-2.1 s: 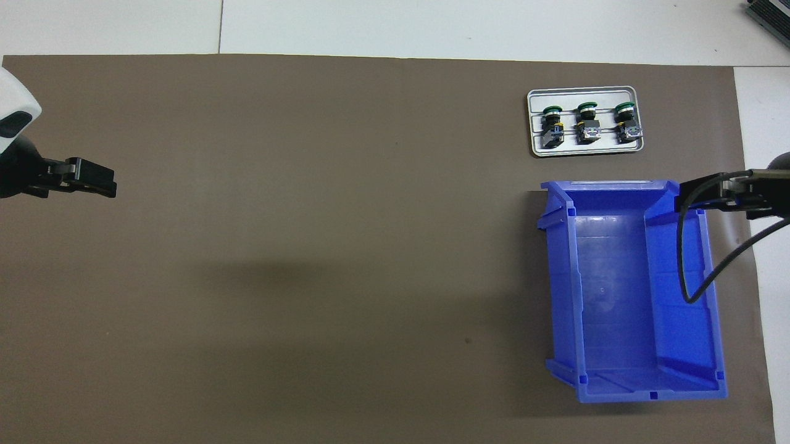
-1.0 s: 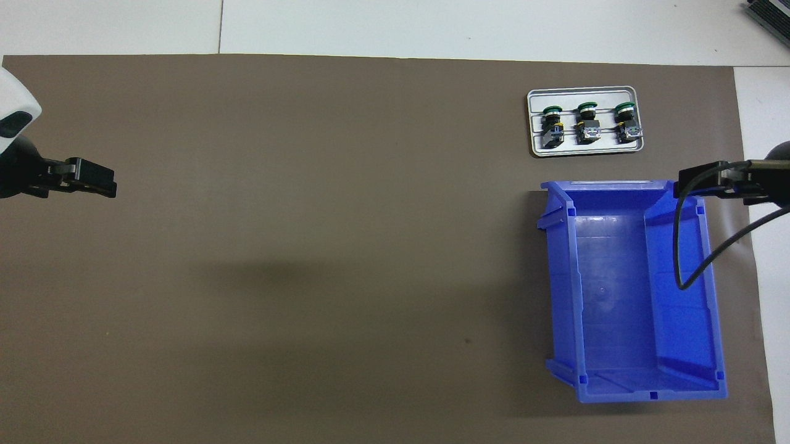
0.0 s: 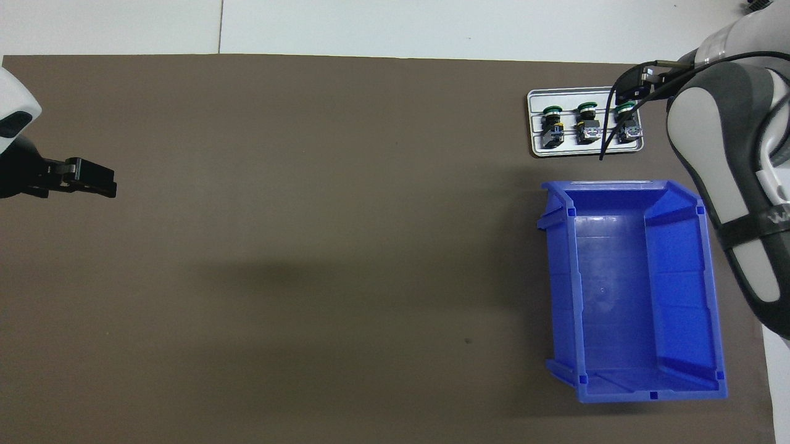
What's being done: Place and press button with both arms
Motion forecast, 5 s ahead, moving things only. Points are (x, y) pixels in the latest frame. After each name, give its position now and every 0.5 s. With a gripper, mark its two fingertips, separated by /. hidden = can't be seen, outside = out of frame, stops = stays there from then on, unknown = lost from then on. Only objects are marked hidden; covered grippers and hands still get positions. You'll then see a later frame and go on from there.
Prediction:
robot's right gripper: (667, 105)/(619, 99) (641, 103)/(600, 97) (616, 112)/(579, 107) (604, 122)/(570, 118) (603, 114)/(586, 112) (618, 111)/(600, 102) (540, 133)/(526, 116) (447, 167)/(439, 146) (380, 217)/(378, 195) (341, 248)/(341, 228) (330, 250)/(332, 230)

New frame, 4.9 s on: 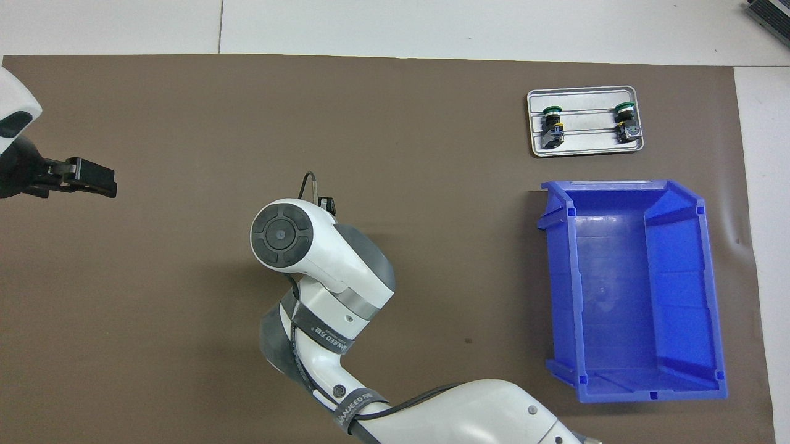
robot's left gripper: (109, 189)/(44, 189) (152, 176)/(90, 164) (185, 195)/(143, 155) (268, 221)/(248, 173) (320, 244)/(311, 197) (332, 258)/(325, 214) (334, 262)/(326, 219) (343, 268)/(334, 228) (346, 266)/(337, 228) (346, 258)/(341, 237) (342, 251)/(338, 236)
robot's right gripper: (330, 249)/(332, 229) (334, 257)/(336, 238) (330, 269)/(335, 227) (372, 247)/(374, 198) (452, 222)/(444, 169) (550, 210)/(521, 160) (640, 194)/(587, 164) (712, 184)/(648, 173) (738, 183)/(669, 184) (743, 187)/(673, 186) (766, 196)/(698, 189)

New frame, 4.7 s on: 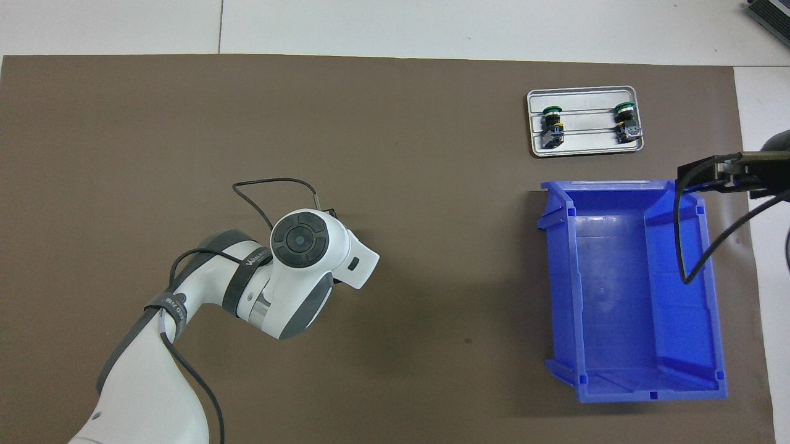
green push button: hidden hidden hidden hidden hidden hidden (295, 194) (291, 211) (288, 227) (289, 237) (303, 232)
robot's left gripper: (344, 253)/(341, 238) (338, 247)/(335, 233) (305, 234)/(302, 218) (300, 229)/(296, 213) (307, 206)/(300, 192) (301, 192)/(295, 179) (304, 199)/(298, 186) (291, 235)/(286, 221) (289, 244)/(285, 229) (297, 239)/(293, 224) (314, 235)/(310, 221)

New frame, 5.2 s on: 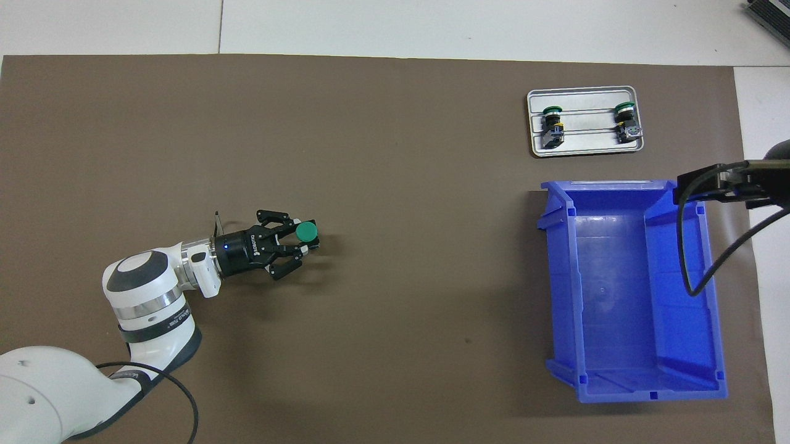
green push button: (307, 233) (313, 242) (315, 244) (311, 253) stops
robot's left gripper: (318, 236)/(314, 222) (323, 244)/(319, 230) (324, 247)/(320, 232) (323, 259)/(315, 225) (323, 269)/(314, 230) (325, 280)/(316, 239) (322, 281)/(313, 240) (284, 274)/(275, 233) (246, 257)/(235, 217) (226, 211)/(219, 175) (175, 155)/(171, 129)

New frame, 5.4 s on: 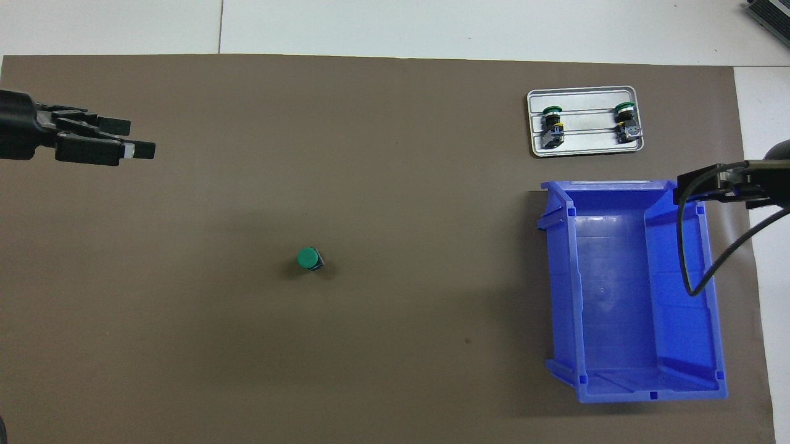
robot's left gripper: (150, 147)/(126, 127) (229, 180)/(176, 161) (283, 236)/(267, 234) (299, 243)/(299, 243) (309, 258)/(308, 258) (309, 258)/(309, 258) (306, 249)/(305, 249) (230, 210)/(227, 209) (149, 191)/(123, 187) (159, 189)/(94, 182) (136, 190)/(71, 187)
robot's right gripper: (747, 200)/(678, 197) (747, 200)/(678, 197) (747, 200)/(678, 197) (747, 200)/(678, 197) (747, 200)/(678, 197) (747, 200)/(678, 197) (747, 200)/(678, 197) (717, 201)/(649, 199) (606, 217)/(542, 208) (500, 242)/(443, 226) (415, 248)/(367, 227)

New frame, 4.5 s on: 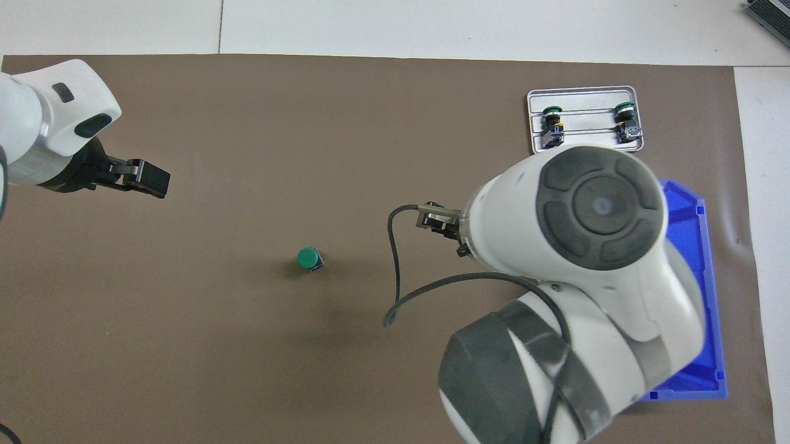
robot's left gripper: (159, 189)/(94, 182) (136, 190)/(71, 188) (155, 199)/(88, 194) (140, 208)/(69, 203) (134, 227)/(67, 224) (110, 219)/(39, 219) (99, 218)/(26, 219) (96, 214)/(24, 217) stops
robot's right gripper: (499, 242)/(442, 226) (414, 248)/(367, 226) (360, 247)/(320, 222) (328, 259)/(296, 235) (325, 265)/(296, 239) (327, 269)/(301, 242) (325, 272)/(300, 245) (322, 276)/(298, 251) (320, 273)/(301, 252) (316, 266)/(303, 252) (350, 249)/(335, 234)

